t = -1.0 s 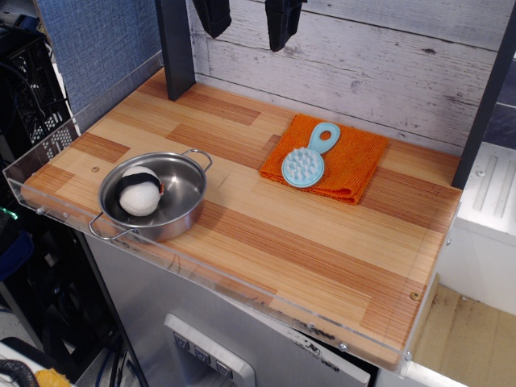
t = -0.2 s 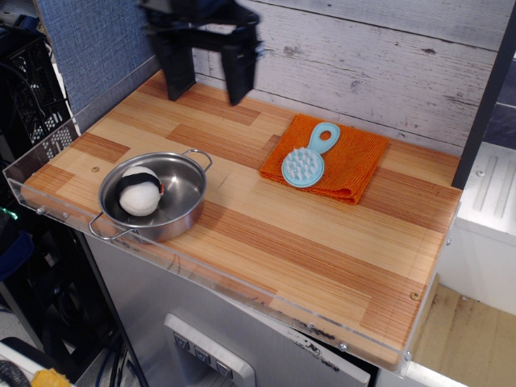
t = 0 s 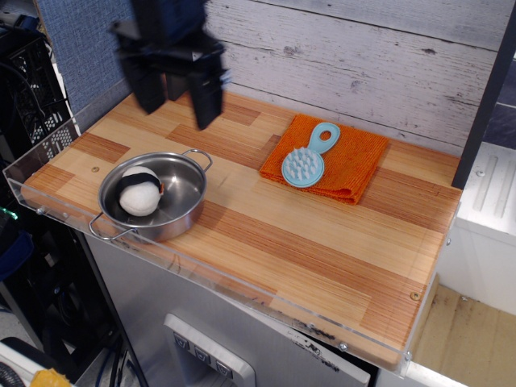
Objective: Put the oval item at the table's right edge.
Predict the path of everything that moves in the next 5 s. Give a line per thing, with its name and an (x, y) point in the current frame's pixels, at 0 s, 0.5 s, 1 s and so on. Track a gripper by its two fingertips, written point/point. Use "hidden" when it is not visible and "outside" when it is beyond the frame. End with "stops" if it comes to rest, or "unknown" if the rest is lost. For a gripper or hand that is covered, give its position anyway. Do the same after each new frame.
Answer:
white plush sushi with black band: (139, 191) (139, 191) (139, 191) (139, 191) (137, 192) (164, 158) (269, 89) (371, 120) (354, 170) (370, 201) (405, 247)
black robot gripper: (152, 111)/(205, 127) (138, 150)/(187, 171) (122, 176)/(168, 197) (118, 199)/(162, 212) (118, 210)/(154, 219) (145, 174)/(179, 184) (251, 108)/(286, 119) (349, 140)/(388, 153) (330, 189)/(370, 202) (340, 209)/(383, 225) (342, 203)/(398, 228)

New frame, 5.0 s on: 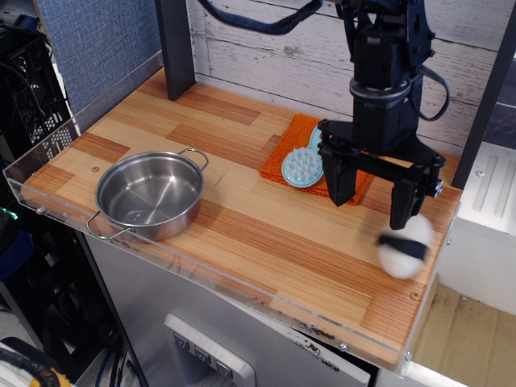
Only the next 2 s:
white plush sushi with black band: (405, 247) (394, 241) stops
black robot gripper: (342, 203)/(398, 228) (332, 110)/(398, 139) (285, 49)/(355, 79) (267, 59)/(330, 84) (264, 62)/(326, 85)

